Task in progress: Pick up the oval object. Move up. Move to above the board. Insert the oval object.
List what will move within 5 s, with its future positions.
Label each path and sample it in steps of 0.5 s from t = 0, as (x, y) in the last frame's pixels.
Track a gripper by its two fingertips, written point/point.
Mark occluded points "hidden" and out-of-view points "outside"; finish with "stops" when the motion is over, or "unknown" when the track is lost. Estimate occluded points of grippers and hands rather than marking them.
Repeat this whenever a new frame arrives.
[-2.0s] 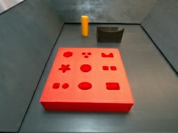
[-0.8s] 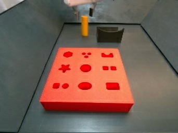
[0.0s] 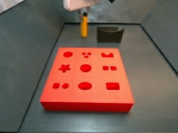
orange oval peg: (84, 26) (84, 26) (84, 24) (83, 18) (79, 9) (73, 0) (74, 0) (79, 0) (86, 0) (90, 0) (102, 17)
gripper: (86, 21)/(81, 22) (86, 20)/(81, 22) (87, 19)/(82, 21) (87, 10)/(81, 12) (81, 2)/(75, 3) outside outside outside outside outside (112, 4)/(96, 4)

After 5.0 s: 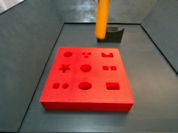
orange oval peg: (102, 17) (101, 32) (98, 39) (90, 44) (88, 49) (88, 52) (88, 52) (88, 52) (88, 53) (89, 53) (89, 55)
gripper: (112, 4)/(96, 4) (109, 22)/(95, 23) (106, 30)/(92, 30) (98, 36)/(85, 36) (96, 42)/(83, 41) (98, 45)/(84, 43) (96, 45)/(83, 44) (96, 45)/(83, 44) (97, 46)/(84, 44) (98, 46)/(85, 45) (97, 47)/(84, 46)

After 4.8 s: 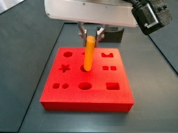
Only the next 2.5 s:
orange oval peg: (89, 54) (88, 56) (88, 58) (87, 59) (85, 64) (86, 66)
gripper: (98, 47)/(85, 46) (97, 47)/(84, 46) (96, 51)/(83, 50) (95, 54)/(83, 52) (92, 60)/(80, 59) (93, 61)/(82, 59)

